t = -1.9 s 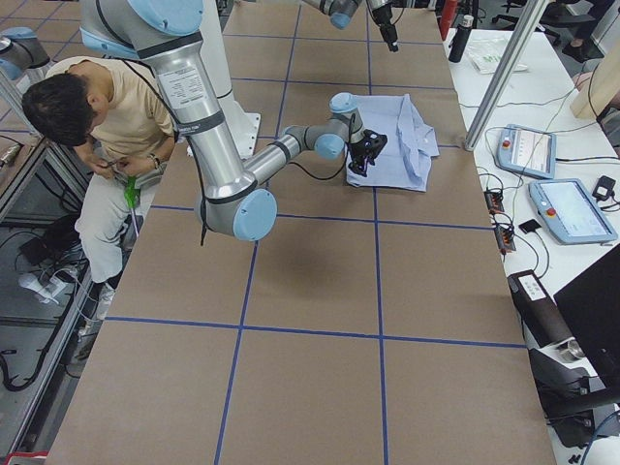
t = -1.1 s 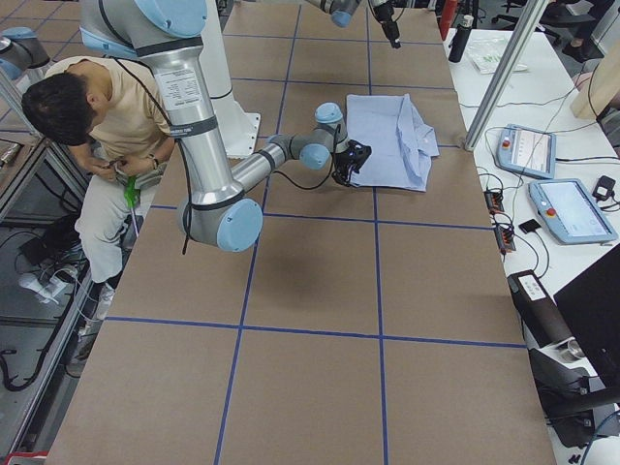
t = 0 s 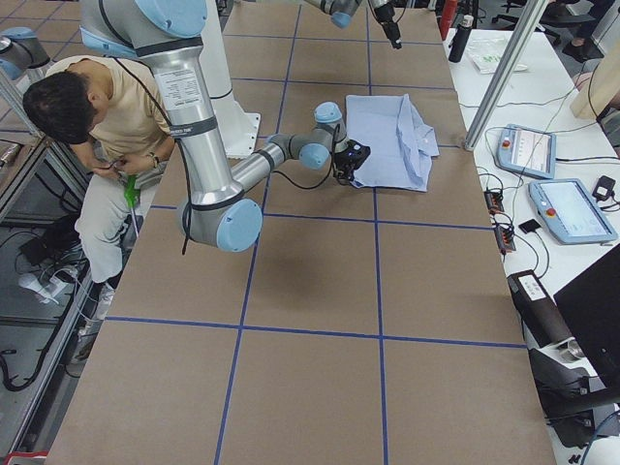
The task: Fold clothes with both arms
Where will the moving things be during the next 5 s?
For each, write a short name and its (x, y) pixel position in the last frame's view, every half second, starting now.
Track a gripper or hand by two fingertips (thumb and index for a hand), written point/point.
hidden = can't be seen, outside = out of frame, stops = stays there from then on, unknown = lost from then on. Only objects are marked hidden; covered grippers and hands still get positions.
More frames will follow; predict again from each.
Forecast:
light blue shirt: (389, 142) (361, 150) (333, 157) (320, 161) (320, 161) (320, 161) (320, 161) (320, 161) (322, 159) (329, 154) (337, 149)
robot's left gripper: (396, 48)/(399, 49) (396, 48)/(399, 49) (386, 54)/(389, 54) (371, 67)/(374, 67) (352, 90)/(357, 92) (341, 102)/(346, 106) (337, 107)/(342, 111) (338, 110)/(342, 113) (338, 110)/(341, 112) (341, 111)/(341, 111) (364, 104)/(365, 104)
robot's right gripper: (352, 180)/(352, 180) (323, 175)/(323, 176) (263, 161)/(263, 162) (224, 156)/(220, 160) (263, 140)/(248, 156) (293, 141)/(277, 157) (298, 144)/(282, 160) stops

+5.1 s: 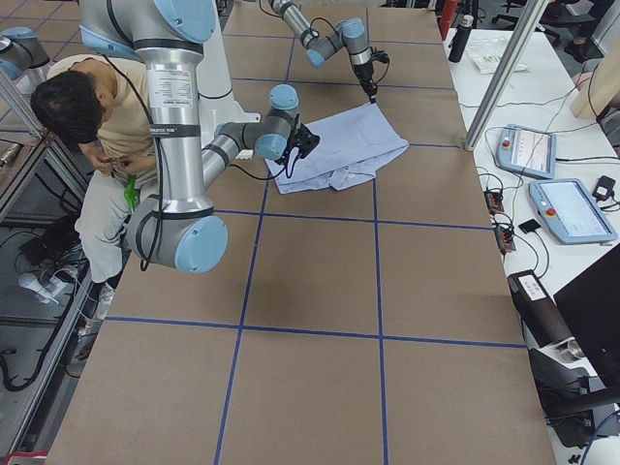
light blue shirt: (338, 148) (350, 145) (356, 144) stops
robot's left gripper: (372, 104)/(372, 104) (405, 110)/(405, 110) (417, 114)/(417, 114) (425, 102)/(427, 104) (417, 78)/(422, 80) (407, 60)/(411, 62) (402, 53)/(405, 55) stops
robot's right gripper: (301, 148)/(285, 164) (306, 148)/(290, 165) (310, 147)/(294, 163) (322, 136)/(307, 153) (319, 125)/(307, 141) (306, 130)/(303, 141) (309, 134)/(309, 134) (307, 143)/(307, 143) (303, 150)/(303, 150) (303, 155)/(303, 155) (306, 163)/(306, 163)

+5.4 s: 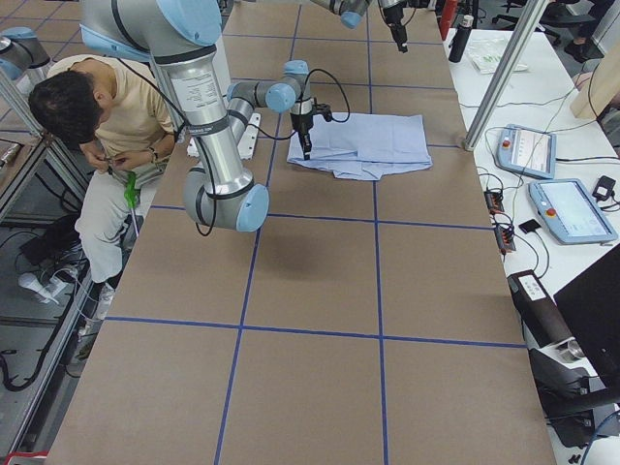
hand on the right: (113, 158)/(108, 165) (113, 158)/(108, 164) (113, 157)/(108, 164) (113, 157)/(108, 164) (114, 157)/(109, 164) (114, 157)/(109, 164) (107, 145)/(102, 152) (101, 135)/(95, 141) stops
robot's left gripper: (401, 52)/(405, 53) (399, 49)/(402, 50) (396, 40)/(399, 41) stops
robot's right gripper: (307, 159)/(307, 159) (321, 141)/(321, 141) (331, 147)/(331, 147) (334, 151)/(334, 151) (334, 153)/(334, 153) (334, 154)/(334, 154) (335, 160)/(335, 160) (336, 171)/(336, 171) (335, 162)/(335, 162) (323, 148)/(323, 149) (312, 148)/(306, 154)

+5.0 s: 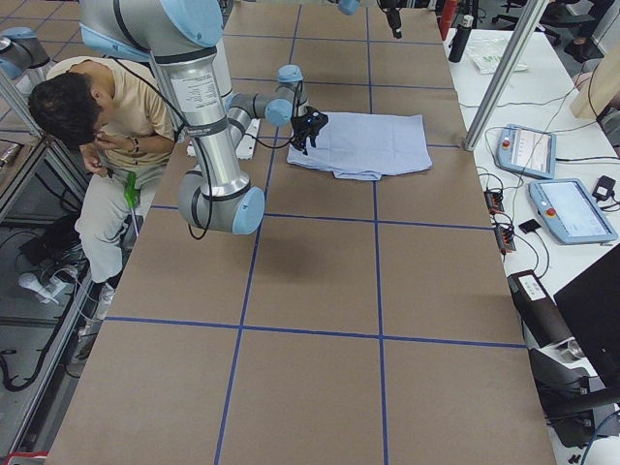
hand on the right: (100, 135)/(94, 141) (99, 135)/(94, 141) (99, 135)/(93, 141) (98, 134)/(92, 141) (96, 134)/(90, 140) (94, 133)/(88, 140) (100, 145)/(94, 153) (108, 160)/(102, 168) stops
robot's left gripper: (396, 38)/(399, 39) (396, 37)/(399, 38) (396, 37)/(399, 38) (396, 36)/(399, 38) (395, 35)/(398, 36) (395, 34)/(398, 36) (394, 34)/(397, 36) (395, 34)/(397, 35) (393, 34)/(397, 35) (372, 52)/(379, 51) (331, 79)/(339, 77)
robot's right gripper: (313, 149)/(307, 154) (307, 148)/(291, 160) (302, 153)/(287, 164) (304, 154)/(290, 165) (305, 155)/(291, 166) (304, 156)/(292, 165) (300, 159)/(297, 162) (299, 157)/(299, 157) (299, 151)/(298, 151) (295, 150)/(295, 151) (294, 150)/(293, 151)

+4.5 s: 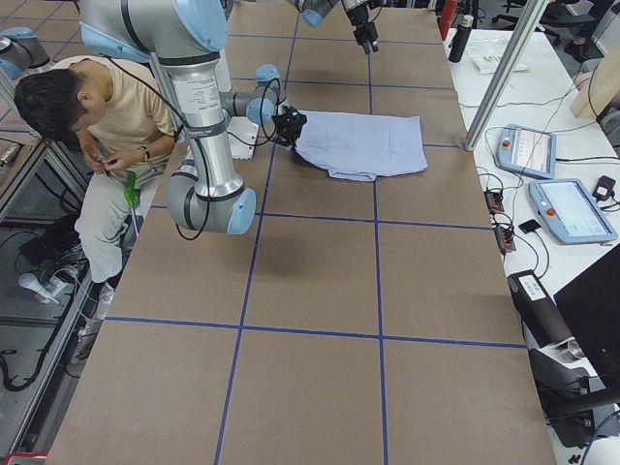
robot's left gripper: (369, 54)/(376, 52) (328, 81)/(336, 80) (296, 102)/(304, 103) (285, 110)/(293, 112) (286, 111)/(294, 113) (287, 112)/(294, 114) (288, 116)/(294, 117) (294, 112)/(294, 112) (289, 103)/(289, 103) (284, 85)/(284, 85) (316, 76)/(316, 76)
robot's right gripper: (295, 150)/(295, 151) (294, 151)/(293, 151) (293, 151)/(293, 152) (293, 151)/(293, 152) (293, 152)/(293, 152) (294, 152)/(293, 152) (293, 152)/(293, 152) (293, 152)/(293, 153) (291, 147)/(290, 148) (285, 134)/(284, 134) (316, 133)/(315, 134)

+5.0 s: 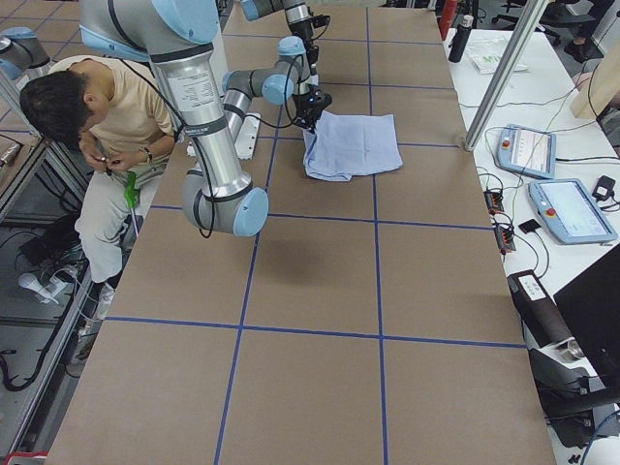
light blue shirt: (349, 139) (354, 139) (360, 139) (365, 141) stops
robot's left gripper: (312, 76)/(312, 76) (350, 82)/(350, 82) (371, 93)/(371, 93) (380, 103)/(381, 103) (387, 106)/(387, 106) (396, 94)/(402, 95) (392, 89)/(398, 90) (376, 78)/(378, 78) (367, 55)/(366, 57) (372, 19)/(368, 25) outside
robot's right gripper: (312, 133)/(311, 133) (349, 137)/(348, 137) (371, 144)/(370, 144) (382, 154)/(381, 154) (388, 159)/(388, 160) (403, 148)/(397, 158) (404, 142)/(395, 158) (396, 148)/(386, 165) (400, 172)/(395, 193) (399, 227)/(404, 252) (384, 270)/(393, 300)

